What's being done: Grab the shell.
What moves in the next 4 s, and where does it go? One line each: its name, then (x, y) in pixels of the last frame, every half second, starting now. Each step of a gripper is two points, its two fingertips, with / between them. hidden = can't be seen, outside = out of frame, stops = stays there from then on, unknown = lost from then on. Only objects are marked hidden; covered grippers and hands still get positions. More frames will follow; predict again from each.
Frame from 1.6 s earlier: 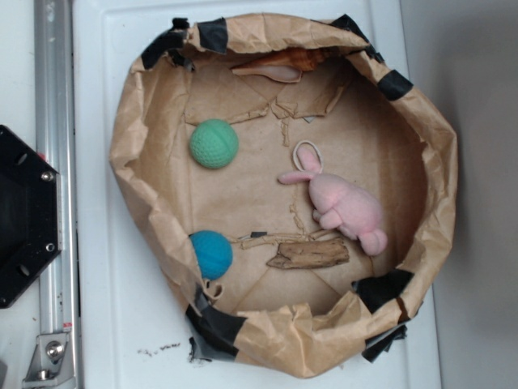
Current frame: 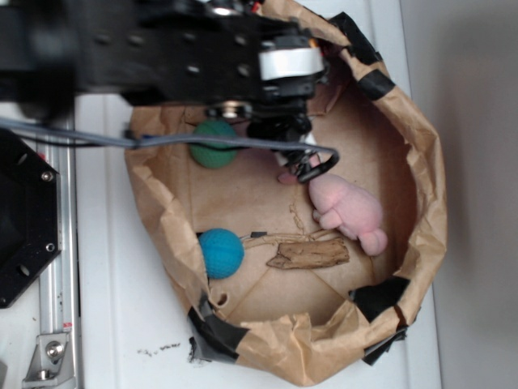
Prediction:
black robot gripper: (282, 149)/(285, 63) (287, 146)/(286, 61) (292, 142)/(287, 59) (296, 138)/(288, 56) (296, 130)/(292, 51) (299, 123)/(299, 47) (312, 120)/(316, 47) (322, 118)/(329, 47) (321, 118)/(325, 47)

